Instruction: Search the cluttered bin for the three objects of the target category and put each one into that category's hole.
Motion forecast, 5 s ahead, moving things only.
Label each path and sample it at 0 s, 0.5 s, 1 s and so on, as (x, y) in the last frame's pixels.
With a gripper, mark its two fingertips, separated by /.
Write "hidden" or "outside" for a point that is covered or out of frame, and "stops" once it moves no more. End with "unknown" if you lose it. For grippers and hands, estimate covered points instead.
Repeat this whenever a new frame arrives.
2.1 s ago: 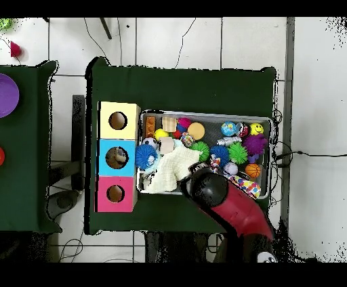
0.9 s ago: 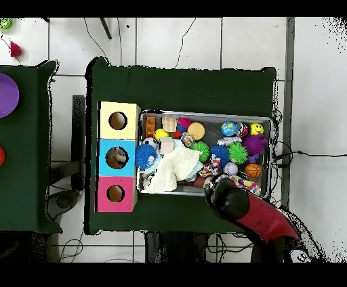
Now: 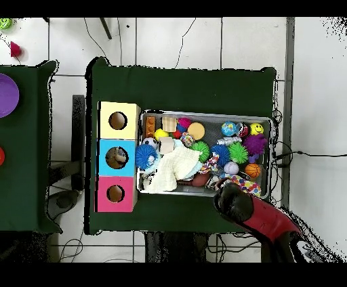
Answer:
polka-dot wrapping paper: (242, 186) (243, 185) (245, 181) (246, 171) (243, 166) stops
gripper: (227, 182)/(233, 190) (227, 181)/(234, 189) (231, 177)/(238, 184) (237, 167)/(244, 174) (233, 155)/(240, 162) (216, 157)/(223, 163) (215, 161)/(222, 167) (220, 163)/(227, 170) (225, 159)/(232, 166) stops

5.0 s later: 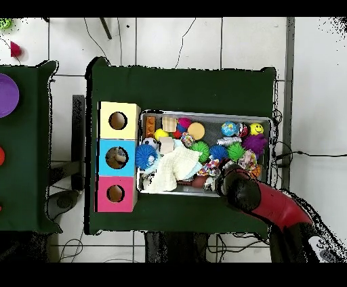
polka-dot wrapping paper: (243, 166) (244, 168) (246, 170) (247, 171) (247, 171) (246, 171) (245, 172) (242, 171) (237, 169) (234, 166) (232, 161)
gripper: (228, 160)/(235, 167) (226, 165)/(233, 172) (232, 164)/(240, 172) (243, 162)/(250, 170) (247, 160)/(254, 168) (244, 162)/(251, 169) (240, 164)/(246, 171) (236, 165)/(243, 172) (233, 169)/(233, 169) (230, 165)/(230, 165) (232, 159)/(232, 159)

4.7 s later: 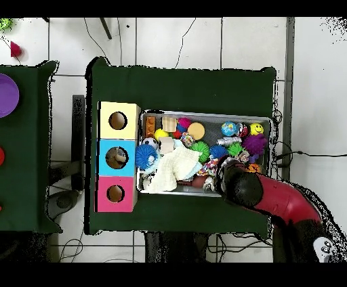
polka-dot wrapping paper: (234, 164) (230, 159) (224, 155) (216, 153) (223, 162) (234, 168) (241, 172) stops
gripper: (231, 162)/(231, 162) (231, 156)/(231, 156) (220, 152)/(220, 152) (211, 151)/(211, 151) (219, 160)/(219, 160) (231, 167)/(231, 167) (243, 169)/(243, 169) (239, 167)/(247, 174) (239, 167)/(247, 175) (238, 162)/(246, 170) (228, 154)/(236, 162)

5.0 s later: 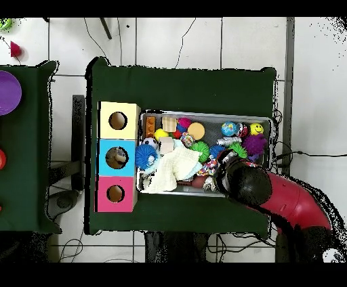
cream knitted cloth: (173, 168) (173, 168) (173, 168) (173, 168) (173, 169) (172, 169) (172, 169) (172, 170) (172, 174) (176, 180) (192, 179)
gripper: (228, 154)/(236, 162) (209, 153)/(217, 161) (194, 149)/(201, 157) (185, 147)/(191, 155) (180, 149)/(186, 157) (174, 153)/(180, 160) (178, 152)/(184, 160) (178, 158)/(178, 158) (181, 163)/(181, 163) (194, 175)/(194, 175) (212, 174)/(212, 174)

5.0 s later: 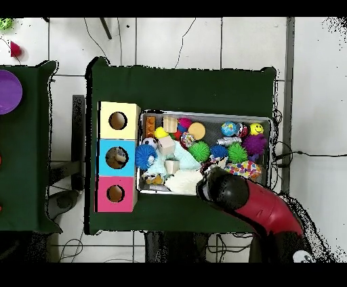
cream knitted cloth: (194, 179) (212, 171) (239, 165) (257, 163) (254, 158) (250, 155) stops
gripper: (216, 172)/(216, 172) (235, 168)/(235, 168) (265, 167)/(265, 167) (282, 164)/(282, 164) (276, 155)/(280, 161) (272, 150)/(280, 160) (263, 149)/(271, 159) (231, 145)/(240, 154) (205, 140)/(214, 148) (193, 143)/(200, 151) (185, 151)/(192, 159)

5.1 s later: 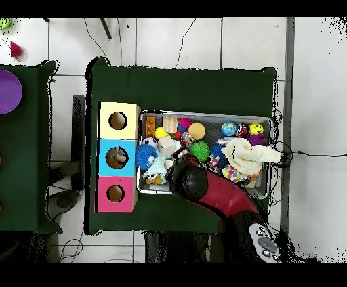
light blue cloth: (173, 162) (173, 162) (173, 162) (173, 162) (172, 163) (175, 165) (185, 165) (210, 158) (241, 151) (247, 153) (245, 152)
pale wooden cube: (166, 145) (166, 145) (166, 145) (166, 145) (167, 146) (173, 151) (175, 147) (177, 145) stops
pale wooden cube: (172, 167) (172, 167) (172, 167) (172, 167) (172, 167) (172, 170) (172, 174) stops
gripper: (184, 152)/(191, 160) (183, 155)/(190, 163) (184, 158)/(190, 165) (185, 157)/(189, 163) (187, 161)/(187, 161) (196, 169)/(196, 169) (217, 174)/(217, 174) (246, 168)/(246, 168) (268, 164)/(268, 164) (275, 163)/(275, 163) (270, 158)/(270, 158)

